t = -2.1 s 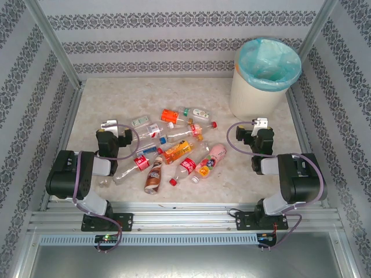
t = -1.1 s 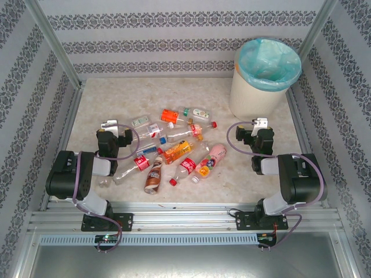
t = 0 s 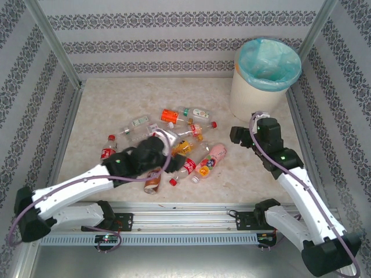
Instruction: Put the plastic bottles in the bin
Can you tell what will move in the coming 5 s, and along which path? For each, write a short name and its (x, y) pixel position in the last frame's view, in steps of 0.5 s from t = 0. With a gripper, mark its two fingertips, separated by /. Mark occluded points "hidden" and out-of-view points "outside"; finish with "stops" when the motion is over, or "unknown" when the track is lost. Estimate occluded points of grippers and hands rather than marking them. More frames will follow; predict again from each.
pink-label bottle: (210, 162) (210, 162) (210, 162) (211, 162) (213, 143) (206, 123) (205, 120) (207, 113) (225, 76) (263, 30) hidden
robot's left gripper: (170, 146)/(183, 155) (191, 170)/(201, 179) (193, 174)/(202, 181) (194, 178)/(200, 183) (196, 169)/(201, 173) (191, 143)/(196, 148) (192, 143)/(196, 148) (193, 141)/(197, 146) (179, 123)/(196, 136) (180, 121)/(197, 131) (179, 124)/(196, 134)
robot's right gripper: (235, 129)/(253, 132) (231, 135)/(247, 139) (232, 134)/(248, 138) (233, 134)/(249, 137) (235, 126)/(251, 129) (219, 99)/(232, 97) (210, 102)/(220, 99) (210, 101)/(217, 98) (230, 60)/(243, 56) (260, 18)/(280, 17) (258, 40)/(273, 38)

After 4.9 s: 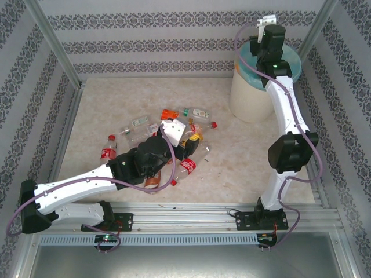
clear cola bottle with red label: (191, 163) (191, 163) (191, 163) (191, 163) (191, 163) (191, 163) (191, 163) (191, 163) (194, 161) (193, 148) (183, 123)
robot's left gripper: (179, 124)/(196, 134) (181, 125)/(198, 135) (183, 125)/(200, 135) (183, 126)/(201, 136) (187, 128)/(204, 138) (189, 158)/(199, 166) (175, 170)/(186, 178) (174, 175)/(183, 182) (178, 177)/(183, 181) (180, 166)/(185, 170) (171, 142)/(177, 145)
robot's right gripper: (258, 37)/(274, 35) (260, 42)/(274, 40) (263, 40)/(282, 40) (262, 38)/(280, 39) (244, 34)/(263, 34) (213, 79)/(231, 75) (209, 101)/(225, 98) (203, 103)/(220, 99) (200, 105)/(216, 101) (204, 100)/(221, 95) (196, 94)/(214, 85)

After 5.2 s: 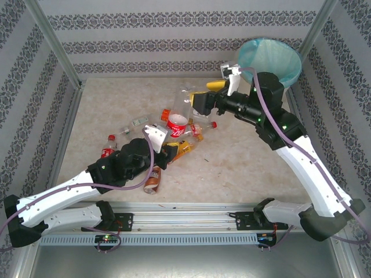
clear cola bottle with red label: (180, 115) (184, 118) (184, 118) (199, 96) (247, 51) hidden hidden hidden hidden hidden hidden
robot's left gripper: (171, 140)/(177, 144) (174, 142)/(179, 146) (175, 142)/(180, 147) (164, 134)/(179, 144) (162, 132)/(177, 142) (166, 134)/(181, 144) (165, 135)/(180, 143) (163, 137)/(178, 145) stops
robot's right gripper: (191, 95)/(206, 87) (184, 100)/(194, 92) (186, 100)/(191, 95) (196, 85)/(203, 80) (252, 27)/(269, 23) (263, 31)/(277, 29) (266, 47)/(279, 45) (265, 55)/(278, 53) (266, 60)/(279, 60) (269, 64)/(284, 65) (273, 42)/(292, 45)

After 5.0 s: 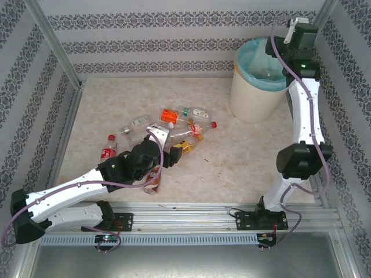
orange juice bottle: (181, 149) (181, 149) (181, 149) (181, 149) (183, 148) (185, 145) (180, 132) (175, 118) stops
robot's left gripper: (162, 138)/(179, 145) (160, 141)/(175, 147) (163, 150)/(176, 158) (168, 149)/(179, 158) (169, 151)/(177, 159) (173, 148)/(180, 155) (168, 130)/(176, 137) (163, 125)/(172, 132) (162, 124)/(171, 131) (164, 125)/(172, 132) (161, 122)/(174, 133)
robot's right gripper: (273, 41)/(292, 44) (237, 68)/(255, 66) (213, 97)/(229, 93) (222, 100)/(240, 96) (224, 105)/(241, 101) (227, 105)/(245, 101) (203, 98)/(214, 93) (185, 98)/(192, 93) (184, 97)/(189, 94) (182, 100)/(187, 96) (185, 98)/(186, 97)

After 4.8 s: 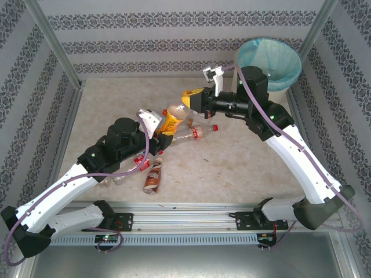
orange juice bottle: (175, 118) (182, 109) (224, 76) (268, 54) (266, 58) (257, 65) (257, 70) (257, 71) hidden hidden hidden
robot's left gripper: (163, 124)/(172, 132) (153, 117)/(172, 132) (151, 115)/(171, 130) (150, 116)/(170, 130) (149, 121)/(169, 132) (152, 125)/(172, 135) (152, 127)/(171, 136) (151, 129)/(171, 136) (152, 129)/(172, 136) (145, 126)/(166, 132) (141, 148)/(159, 155)
robot's right gripper: (184, 99)/(185, 98) (190, 91)/(192, 90) (239, 57)/(242, 56) (281, 34)/(286, 33) (269, 38)/(273, 37) (257, 51)/(261, 51) (255, 60)/(258, 60) (253, 55)/(260, 55) (255, 56)/(262, 56) (250, 47)/(260, 47) (215, 93)/(224, 91)

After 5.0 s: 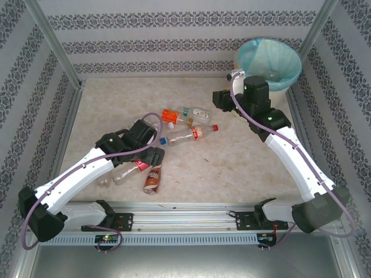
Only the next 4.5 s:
clear red-capped bottle with red and gold label: (191, 134) (191, 134) (191, 134) (192, 136) (193, 132) (192, 123) (187, 116) (184, 114) (182, 113) (216, 82)
robot's left gripper: (141, 148)/(159, 155) (176, 130)/(186, 143) (175, 132)/(184, 142) (176, 136)/(184, 146) (177, 138)/(183, 146) (179, 119)/(186, 129) (173, 125)/(180, 134) (172, 119)/(179, 128) (169, 116)/(179, 129) (160, 107)/(177, 126)
robot's right gripper: (215, 93)/(224, 91) (229, 94)/(239, 92) (227, 98)/(238, 96) (227, 98)/(237, 96) (227, 97)/(237, 96) (230, 89)/(241, 87) (211, 86)/(219, 83) (200, 89)/(206, 87) (200, 89)/(204, 88) (224, 74)/(229, 74)

